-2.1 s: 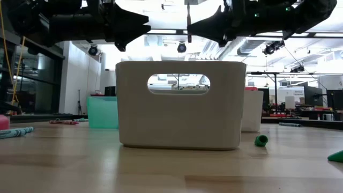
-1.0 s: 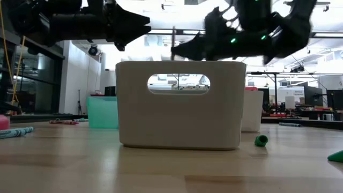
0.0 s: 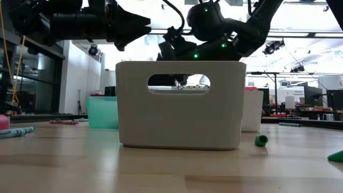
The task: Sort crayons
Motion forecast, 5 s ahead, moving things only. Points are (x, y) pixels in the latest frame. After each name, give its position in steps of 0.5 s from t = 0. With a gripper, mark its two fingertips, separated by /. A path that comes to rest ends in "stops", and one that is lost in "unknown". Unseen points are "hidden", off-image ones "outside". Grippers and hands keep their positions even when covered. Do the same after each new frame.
red crayon: (64, 123) (64, 123) (64, 123) (64, 123) (64, 123) (64, 123) (64, 123) (64, 123) (74, 112) (104, 76) (141, 28)
robot's left gripper: (151, 29)/(150, 22) (151, 32)/(150, 25) (151, 33)/(150, 28) (105, 84)/(107, 84) (77, 98)/(70, 101) (69, 113)/(61, 116) (71, 118)/(63, 120) (63, 126)/(57, 128) (56, 115)/(56, 115) (118, 70)/(118, 70) (143, 27)/(143, 27)
robot's right gripper: (139, 79)/(144, 83) (186, 65)/(191, 66) (215, 27)/(215, 36) (209, 21)/(209, 29) (208, 20)/(208, 29) (208, 20)/(208, 29) (208, 21)/(208, 30) (208, 23)/(208, 31) (208, 23)/(208, 32) (208, 29)/(208, 37) (209, 24)/(208, 33)

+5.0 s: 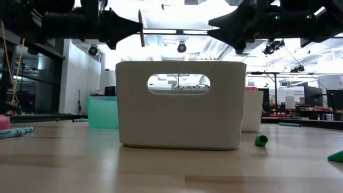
red crayon: (141, 28) (147, 29) (152, 30) hidden hidden hidden hidden hidden hidden hidden hidden
robot's left gripper: (143, 27)/(143, 27) (155, 30)/(155, 30) (155, 29)/(155, 29) (150, 71)/(150, 71) (134, 82)/(134, 83) (143, 67)/(146, 68) (158, 41)/(159, 37) (158, 39)/(159, 34) (157, 44)/(158, 39) (156, 46)/(157, 43) (156, 48)/(156, 45)
robot's right gripper: (209, 24)/(208, 33) (210, 20)/(208, 29) (210, 23)/(208, 32) (210, 24)/(208, 32) (209, 28)/(208, 37) (209, 28)/(208, 37) (209, 31)/(208, 39) (209, 12)/(205, 26) (329, 63)/(328, 77) outside outside

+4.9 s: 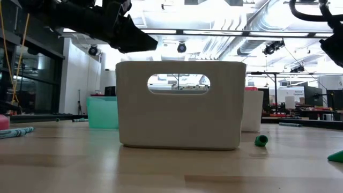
red crayon: hidden hidden hidden hidden hidden (342, 88) (240, 64) (189, 20) (189, 19) (170, 41) (152, 62)
brown crayon: hidden hidden hidden hidden (342, 133) (340, 131) (332, 129) (327, 129) stops
robot's left gripper: (156, 47)/(157, 44) (155, 49)/(156, 46) (155, 50)/(156, 47) (155, 50)/(156, 47) (152, 50)/(154, 47) (125, 43)/(126, 39) (126, 28)/(126, 22) (136, 22)/(135, 16) (141, 24)/(140, 17) stops
robot's right gripper: outside outside outside outside outside outside (242, 71)/(242, 72) (188, 25)/(188, 25) (187, 25)/(187, 25) (183, 31)/(183, 31) (152, 66)/(152, 66)

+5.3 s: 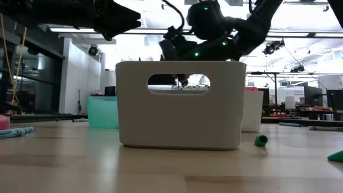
robot's left gripper: (141, 23)/(140, 17) (141, 23)/(140, 17) (140, 26)/(140, 18) (141, 28)/(141, 21) (140, 30)/(141, 23) (140, 30)/(141, 23) (140, 30)/(141, 23) (144, 30)/(143, 21) (118, 75)/(117, 68) outside outside
robot's right gripper: (143, 81)/(143, 81) (143, 81)/(148, 81) (189, 54)/(193, 55) (213, 10)/(211, 19) (212, 11)/(210, 19) (212, 11)/(210, 19) (211, 12)/(210, 20) (211, 11)/(210, 20) (212, 7)/(210, 17) stops

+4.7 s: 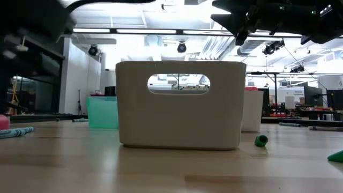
red crayon: hidden hidden hidden hidden (112, 85) (100, 91) (120, 97) (146, 69) (152, 41) (151, 37) (151, 35)
white bin with handle slots: (181, 105) (181, 105) (181, 105) (181, 105) (199, 105) (204, 105) stops
round pink container: (1, 123) (1, 123) (1, 123) (1, 123) (0, 123) (7, 124) stops
blue crayon: (6, 134) (6, 134) (6, 134) (6, 134) (7, 134) (15, 136) (24, 139) (32, 140) (35, 141) (33, 140) (32, 140)
blue crayon: (16, 131) (16, 131) (16, 131) (16, 131) (16, 131) (34, 132) (56, 132) (71, 133) (83, 133) (93, 133) (99, 132)
robot's left gripper: outside outside outside outside (126, 75)/(126, 75) (117, 73)/(117, 73) (137, 81)/(137, 81) (157, 45)/(157, 45) (150, 32)/(150, 32) (150, 24)/(150, 24) (149, 19)/(149, 19)
robot's right gripper: (213, 5)/(211, 15) (213, 4)/(211, 15) (213, 4)/(211, 15) (213, 5)/(211, 16) (212, 6)/(211, 16) (212, 9)/(210, 20) (212, 9)/(210, 19) (212, 10)/(210, 21) (212, 12)/(210, 22) (211, 18)/(209, 26) (210, 31)/(210, 38)

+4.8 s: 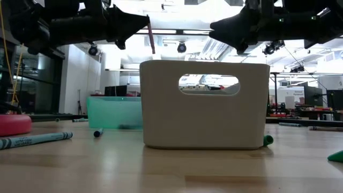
red crayon: (151, 34) (151, 35) (151, 40) (139, 72) (130, 95) hidden hidden hidden hidden hidden hidden
robot's left gripper: (150, 21)/(150, 21) (150, 21)/(150, 21) (150, 26)/(150, 26) (144, 84)/(144, 84) (138, 86)/(138, 86) (142, 74)/(144, 75) (152, 45)/(154, 41) (144, 42)/(144, 36) (144, 42)/(144, 37) (144, 42)/(144, 37) (143, 49)/(143, 43)
robot's right gripper: (211, 27)/(209, 34) (209, 33)/(210, 38) (209, 35)/(210, 40) (209, 38)/(210, 43) (209, 38)/(210, 43) (209, 38)/(210, 43) (209, 36)/(209, 41) (209, 35)/(209, 41) (209, 35)/(209, 41) (244, 98)/(249, 98) (252, 77)/(257, 77)

